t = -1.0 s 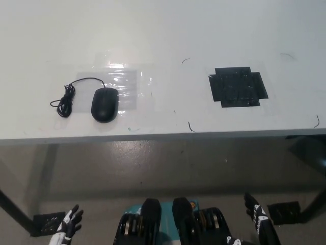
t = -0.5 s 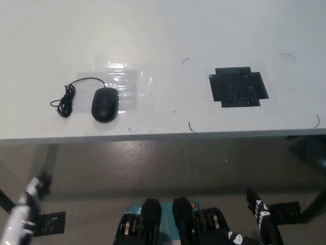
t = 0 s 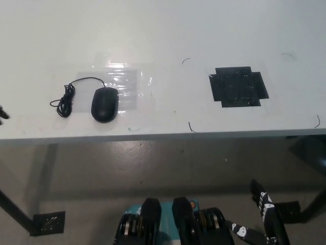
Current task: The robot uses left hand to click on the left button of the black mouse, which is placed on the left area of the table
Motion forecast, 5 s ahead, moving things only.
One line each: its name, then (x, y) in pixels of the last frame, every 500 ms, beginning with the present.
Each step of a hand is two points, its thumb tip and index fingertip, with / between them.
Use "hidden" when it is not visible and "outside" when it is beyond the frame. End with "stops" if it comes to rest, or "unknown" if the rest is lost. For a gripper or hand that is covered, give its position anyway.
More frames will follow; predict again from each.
left robot hand: (1, 108)/(8, 117) (46, 26)/(46, 70) (84, 29)/(86, 52) (105, 39)/(92, 63) (110, 50)/(93, 72) (121, 63)/(102, 85) (119, 72)/(99, 93) (117, 77)/(98, 97) (113, 45)/(101, 67) (92, 28)/(99, 46) (101, 134)/(116, 136)
right robot hand: (226, 223)/(253, 180) (226, 224)/(253, 181) (227, 222)/(254, 179) (226, 216)/(254, 173) (228, 212)/(255, 169) (227, 211)/(255, 169) (227, 214)/(253, 171) (226, 216)/(252, 171) (226, 219)/(252, 174) (227, 225)/(252, 180) (227, 234)/(253, 190)

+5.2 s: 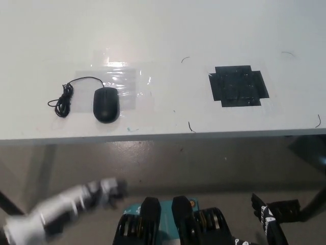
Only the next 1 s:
left robot hand: (111, 188)/(125, 184) (111, 238)/(127, 216) (67, 225)/(90, 206)
right robot hand: (227, 238)/(253, 193) (228, 244)/(253, 199) (223, 244)/(247, 198)

